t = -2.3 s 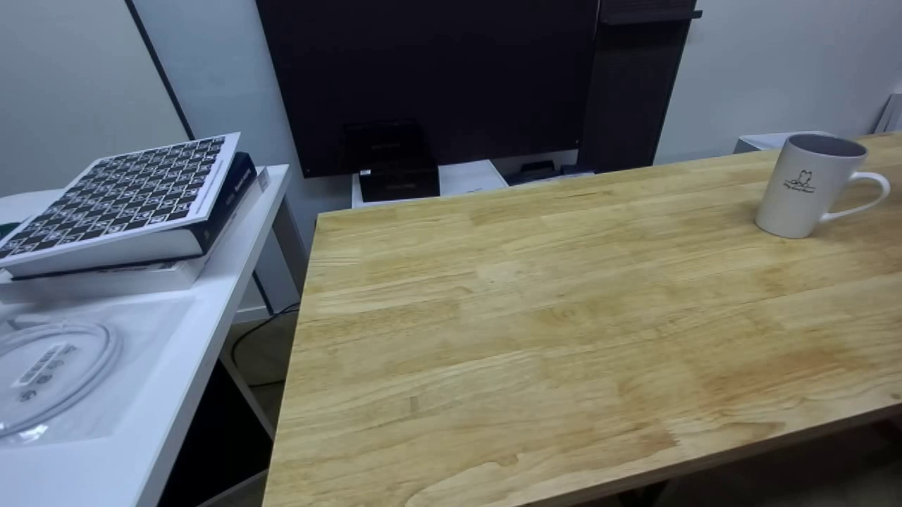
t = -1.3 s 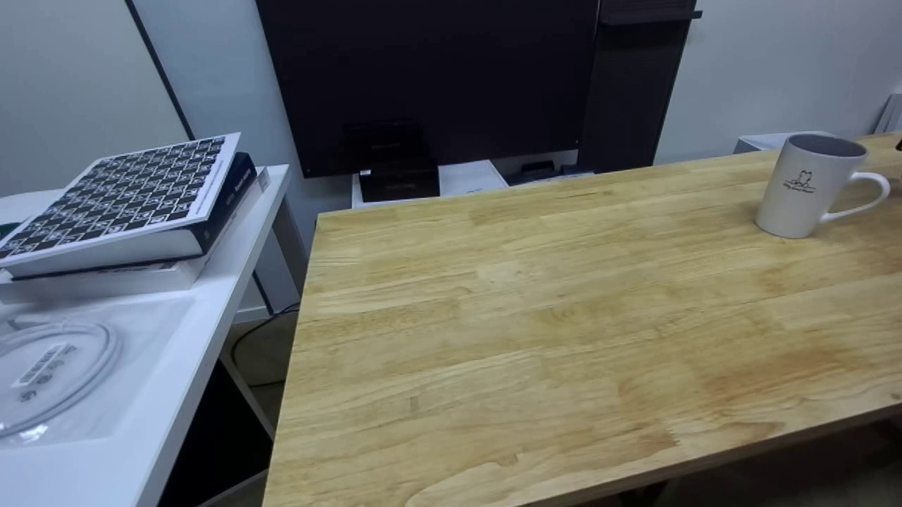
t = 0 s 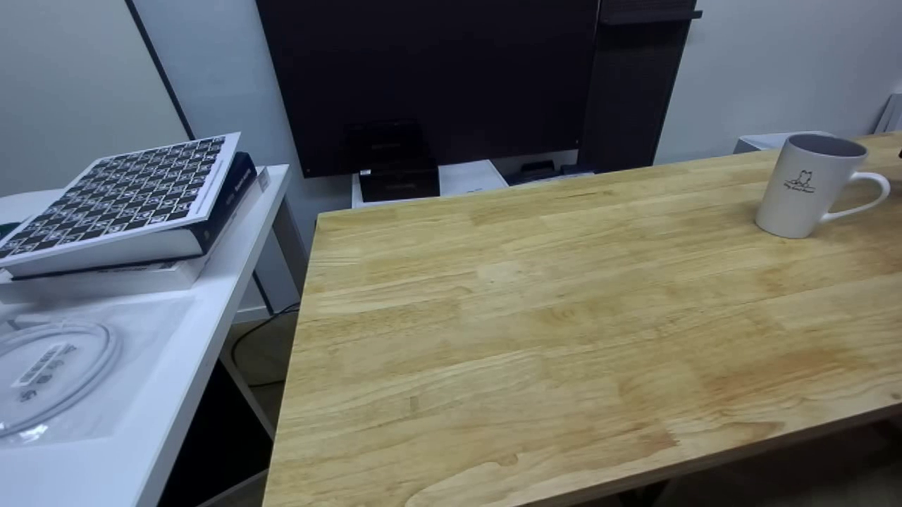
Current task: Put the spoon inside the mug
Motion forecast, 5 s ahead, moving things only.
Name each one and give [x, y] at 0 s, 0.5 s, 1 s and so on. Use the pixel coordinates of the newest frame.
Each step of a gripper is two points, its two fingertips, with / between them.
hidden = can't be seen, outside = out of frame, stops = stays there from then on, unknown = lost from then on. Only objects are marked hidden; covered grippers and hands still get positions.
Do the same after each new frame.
metal spoon: hidden hidden hidden [898, 146] [878, 112] [857, 88] [837, 66] [815, 73] [809, 80] [815, 80] [829, 80]
black robot gripper: outside outside outside outside [875, 79]/[889, 80] [858, 57]/[869, 58] [838, 31]/[846, 32] [815, 35]/[822, 36] [807, 40]/[814, 42] [811, 41]/[818, 42] [825, 41]/[832, 42]

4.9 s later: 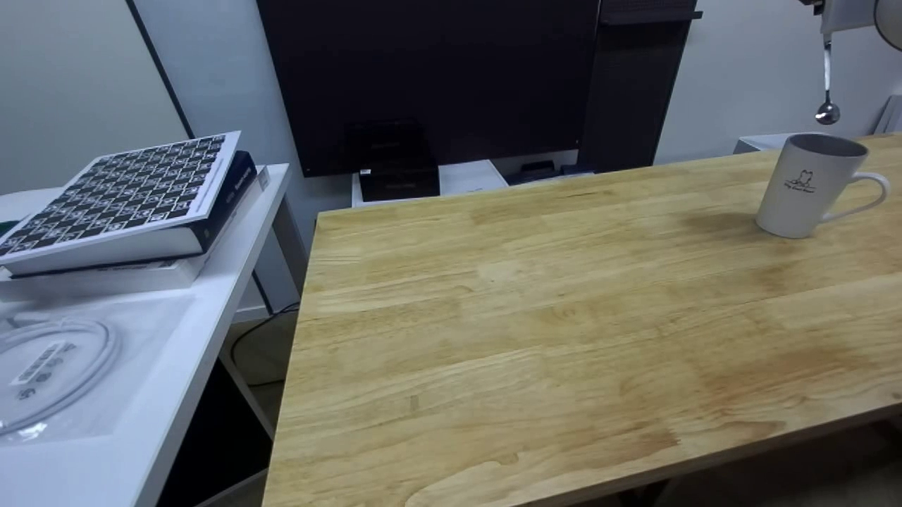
metal spoon: [827, 79] [841, 89] [837, 104] [828, 123] [814, 147] [804, 159] stops
black robot gripper: [823, 39]/[830, 41] [835, 47]/[843, 49] [829, 61]/[837, 62] [819, 82]/[828, 83] [806, 90]/[829, 93] [798, 74]/[835, 75] [817, 45]/[860, 41] [874, 28]/[899, 25] outside outside outside

